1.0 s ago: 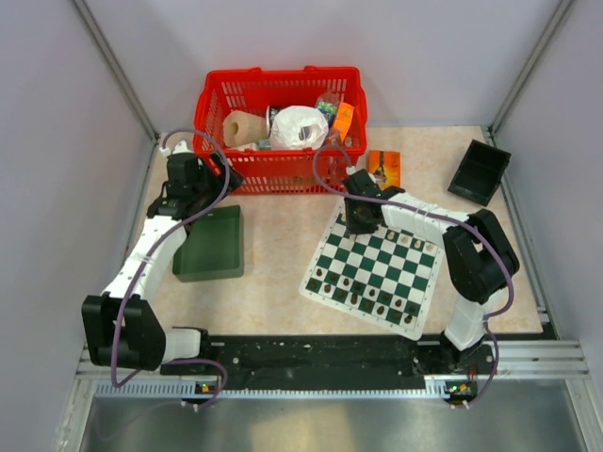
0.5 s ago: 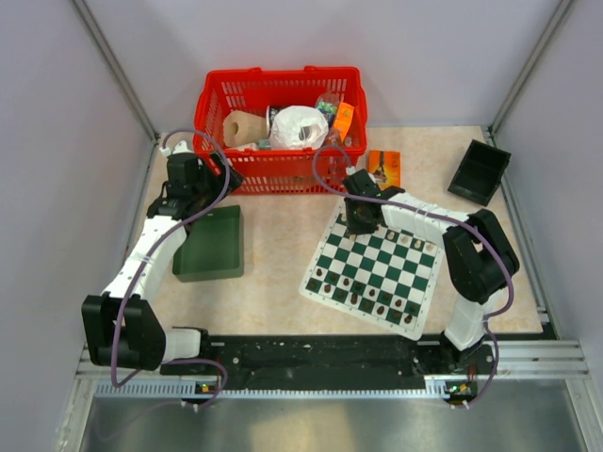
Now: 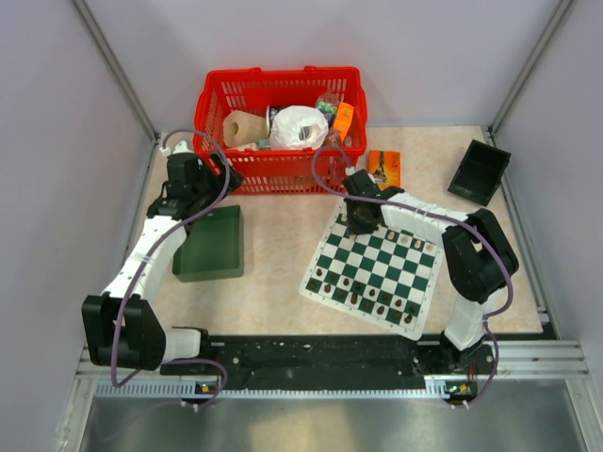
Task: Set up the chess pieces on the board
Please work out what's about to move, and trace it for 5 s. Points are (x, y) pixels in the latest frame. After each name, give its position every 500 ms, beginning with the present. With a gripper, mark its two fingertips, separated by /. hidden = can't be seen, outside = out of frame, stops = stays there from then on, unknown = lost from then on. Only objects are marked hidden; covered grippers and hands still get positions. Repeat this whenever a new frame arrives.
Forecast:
right gripper: (351, 234)/(359, 234) (351, 234)/(359, 234) (355, 220)/(363, 222) (364, 206)/(372, 208) (363, 202)/(372, 204) (361, 205)/(370, 207) (359, 209)/(368, 211) (358, 210)/(367, 212) (356, 208)/(368, 211) (355, 201)/(376, 204) (394, 194)/(420, 208)

